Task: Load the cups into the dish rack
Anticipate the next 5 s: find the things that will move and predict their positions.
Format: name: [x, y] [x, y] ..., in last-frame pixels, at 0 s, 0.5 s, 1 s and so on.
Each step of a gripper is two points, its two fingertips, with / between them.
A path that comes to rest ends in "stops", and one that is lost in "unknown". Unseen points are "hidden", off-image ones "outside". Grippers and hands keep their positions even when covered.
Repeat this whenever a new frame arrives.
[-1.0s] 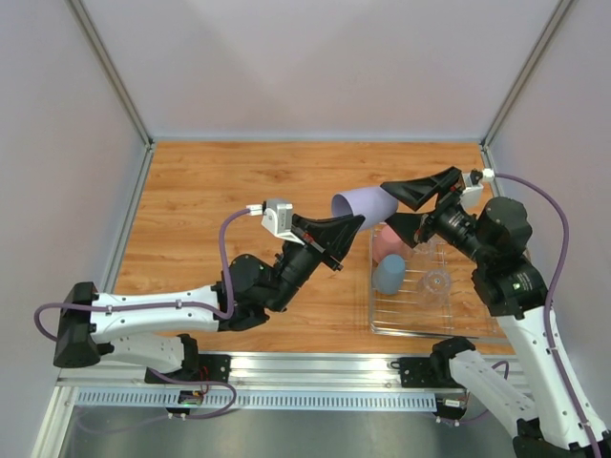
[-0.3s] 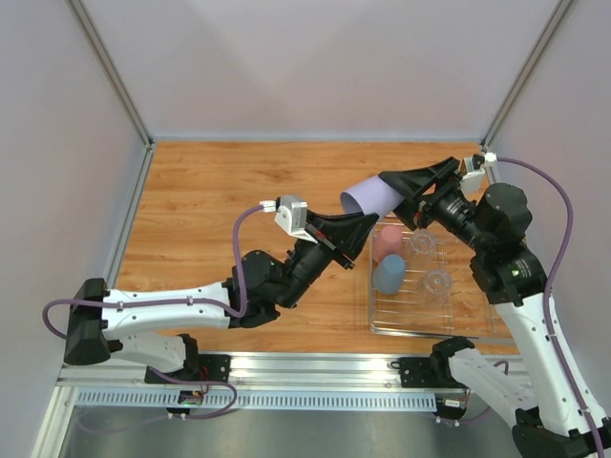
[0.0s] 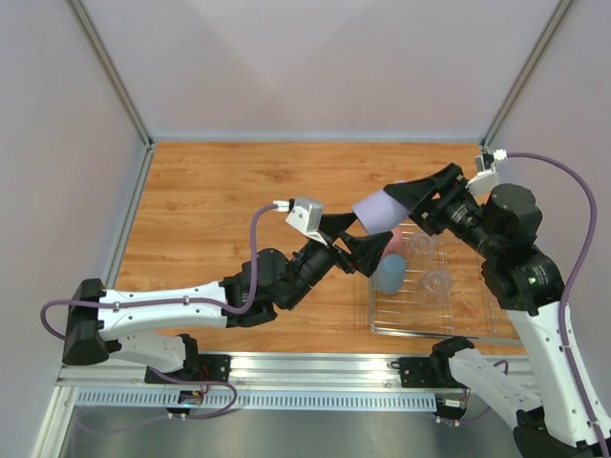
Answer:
lavender plastic cup: [382, 208] [428, 283] [433, 286] [420, 274] [415, 281] [401, 296] [391, 304] [388, 303] [388, 302] [389, 304] [393, 306]
robot's left gripper: [357, 213]/[390, 230] [286, 221]/[320, 224] [302, 249]/[336, 255] [290, 253]/[323, 255] [281, 250]/[314, 251] [276, 251]/[310, 252] [275, 255]/[308, 255] [276, 256]/[309, 256] [271, 253]/[304, 252] stops
robot's right gripper: [389, 187]/[399, 201] [432, 266]/[455, 274] [433, 266]/[458, 272] [418, 251]/[444, 252] [398, 280]/[419, 259] [387, 301]/[398, 273] [379, 318]/[386, 290] [372, 312]/[381, 286] [375, 310]/[384, 284] [375, 317]/[383, 291] [375, 320]/[384, 289]

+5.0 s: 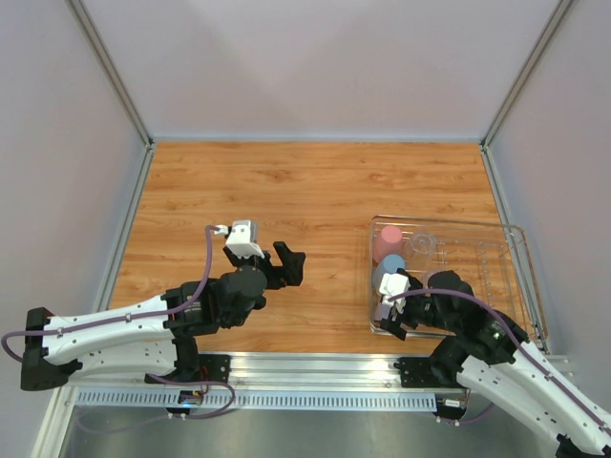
robot's left gripper: [270, 253]/[303, 253] [270, 253]/[303, 252] [268, 253]/[302, 252] [265, 252]/[298, 251] [264, 253]/[297, 252] [263, 253]/[295, 251] [261, 254]/[293, 252] [252, 250]/[285, 246] [233, 186]/[267, 177] [189, 213]/[224, 209] [181, 232]/[216, 229]
robot's right gripper: [375, 320]/[384, 288] [373, 307]/[389, 272] [376, 265]/[412, 256] [380, 287]/[415, 286] [368, 284]/[402, 280] [370, 291]/[401, 288] [371, 301]/[398, 300] [373, 267]/[410, 264] [404, 146]/[440, 159] [434, 215]/[470, 222] [435, 229]/[471, 235]

